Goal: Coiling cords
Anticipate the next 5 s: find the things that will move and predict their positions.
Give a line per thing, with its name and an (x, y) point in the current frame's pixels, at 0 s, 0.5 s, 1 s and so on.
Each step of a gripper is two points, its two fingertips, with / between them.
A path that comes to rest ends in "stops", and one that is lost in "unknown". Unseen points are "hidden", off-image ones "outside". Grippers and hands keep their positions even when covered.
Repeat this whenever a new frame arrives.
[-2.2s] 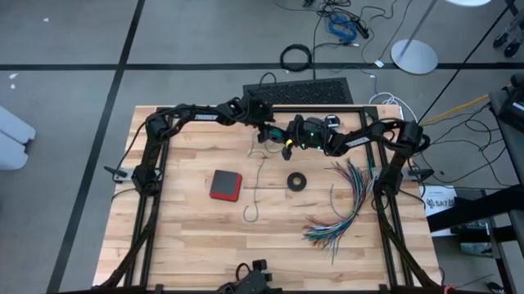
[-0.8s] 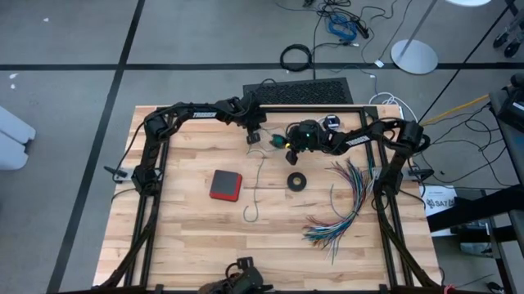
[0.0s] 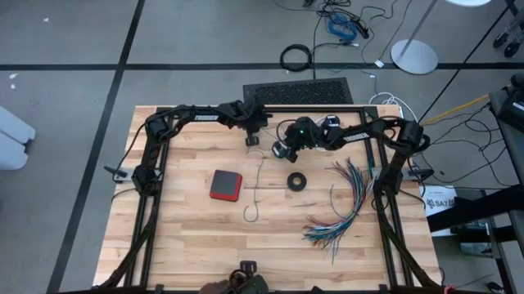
robot's left gripper: (258, 127)/(258, 127) (259, 123)/(259, 128) (257, 120)/(257, 132) (259, 113)/(260, 126) (274, 130)/(272, 143) (289, 144)/(287, 157) (283, 146)/(283, 159) (275, 115)/(276, 126) (279, 116)/(282, 128) (280, 121)/(282, 134) (274, 134)/(275, 147)
robot's right gripper: (284, 141)/(284, 141) (288, 143)/(288, 143) (292, 141)/(292, 140) (297, 143)/(299, 138) (299, 150)/(301, 144) (304, 150)/(306, 144) (303, 143)/(305, 137) (310, 131)/(310, 126) (306, 135)/(306, 130) (302, 140)/(303, 136) (303, 139)/(304, 135)

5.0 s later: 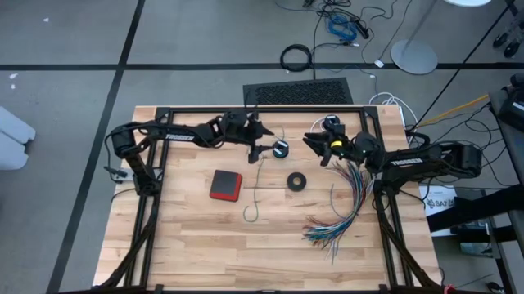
spool of green wire: (280, 149) (280, 149) (280, 149) (280, 149) (280, 149) (280, 149) (282, 150) (283, 150) (285, 149) (285, 143) (292, 135)
robot's left gripper: (274, 134)/(275, 147) (273, 140)/(272, 154) (276, 143)/(275, 156) (278, 145)/(276, 155) (279, 147)/(277, 156) (282, 149)/(279, 157) (283, 153)/(281, 160) (283, 153)/(281, 157) (285, 151)/(285, 152) (284, 144)/(284, 144) (291, 130)/(291, 130)
robot's right gripper: (303, 139)/(304, 135) (305, 134)/(306, 131) (298, 140)/(300, 134) (292, 148)/(293, 142) (289, 149)/(290, 143) (289, 149)/(290, 143) (290, 151)/(291, 144) (290, 151)/(291, 144) (294, 152)/(295, 146) (299, 151)/(301, 145) (300, 142)/(303, 137)

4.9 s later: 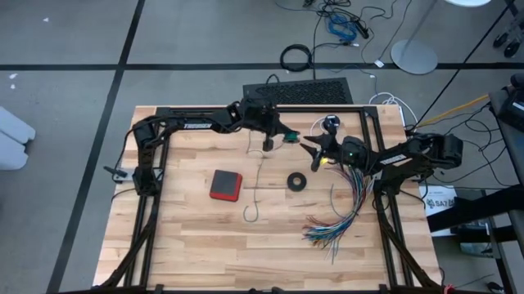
spool of green wire: (291, 136) (296, 128) (300, 121) (300, 117) (300, 117) (302, 114) (303, 111) (305, 108) (304, 114) (300, 121) (295, 124)
robot's left gripper: (290, 131)/(290, 131) (294, 122)/(294, 122) (297, 115)/(297, 115) (296, 108)/(296, 108) (296, 108)/(296, 108) (297, 110)/(297, 110) (297, 105)/(297, 105) (298, 98)/(298, 98) (302, 109)/(302, 109) (298, 116)/(298, 116) (292, 120)/(292, 120)
robot's right gripper: (300, 144)/(303, 138) (300, 141)/(303, 136) (301, 131)/(304, 126) (300, 128)/(302, 125) (301, 128)/(303, 124) (298, 125)/(299, 123) (296, 126)/(296, 125) (297, 121)/(297, 121) (285, 122)/(285, 122) (285, 126)/(285, 126) (290, 129)/(290, 129)

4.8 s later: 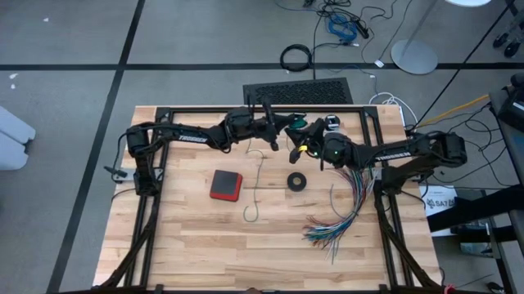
spool of green wire: (297, 123) (293, 125) (291, 120) (289, 111) (291, 113) (293, 116) (293, 118) (292, 120) (292, 121) (292, 121) (294, 117)
robot's left gripper: (295, 119)/(295, 119) (292, 123)/(292, 123) (288, 118)/(288, 118) (283, 101)/(283, 101) (284, 96)/(284, 96) (289, 109)/(289, 109) (290, 117)/(290, 117) (288, 117)/(288, 117) (289, 122)/(289, 122) (290, 126)/(290, 126) (291, 122)/(291, 122)
robot's right gripper: (285, 128)/(285, 128) (304, 128)/(304, 128) (310, 121)/(310, 121) (297, 116)/(297, 116) (277, 120)/(277, 120) (274, 129)/(274, 129) (278, 137)/(278, 137) (276, 144)/(276, 144) (276, 145)/(276, 145) (276, 146)/(276, 146) (274, 139)/(274, 139)

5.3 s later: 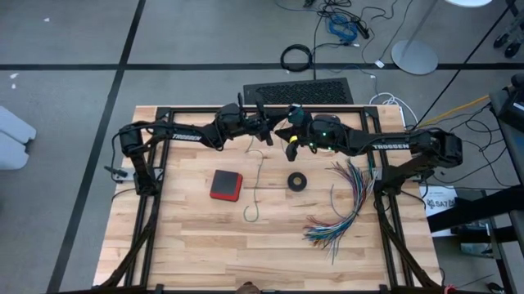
spool of green wire: (296, 114) (294, 117) (293, 118) (292, 118) (291, 119) (290, 118) (287, 114) (283, 107) (274, 92) stops
robot's left gripper: (290, 120)/(290, 120) (289, 115)/(289, 115) (288, 115)/(288, 115) (284, 112)/(284, 112) (285, 115)/(285, 115) (283, 114)/(283, 114) (282, 109)/(282, 109) (278, 102)/(278, 102) (268, 89)/(268, 89) stops
robot's right gripper: (274, 133)/(274, 133) (275, 130)/(275, 130) (280, 124)/(280, 124) (288, 126)/(288, 126) (301, 125)/(301, 125) (307, 119)/(307, 119) (309, 116)/(310, 115) (302, 119)/(303, 118) (299, 122)/(300, 120) (294, 119)/(295, 118) (292, 121)/(294, 118)

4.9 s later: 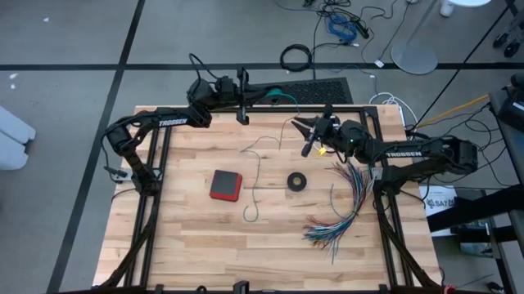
spool of green wire: (274, 94) (274, 94) (275, 94) (275, 94) (276, 91) (276, 88) (275, 85) (274, 82) (269, 80) (267, 92) (270, 113)
robot's left gripper: (268, 90)/(268, 90) (269, 91)/(269, 91) (269, 92)/(269, 92) (269, 91)/(269, 91) (268, 90)/(268, 90) (272, 88)/(272, 88) (273, 88)/(273, 88) (272, 86)/(272, 86) (264, 78)/(264, 78) (259, 85)/(259, 85) (266, 112)/(266, 112)
robot's right gripper: (292, 120)/(294, 118) (292, 117)/(296, 112) (288, 116)/(290, 113) (289, 115)/(291, 112) (291, 112)/(291, 112) (284, 107)/(284, 107) (268, 106)/(268, 106) (265, 114)/(268, 110) (267, 137)/(271, 131) (287, 137)/(290, 129) (292, 114)/(294, 106)

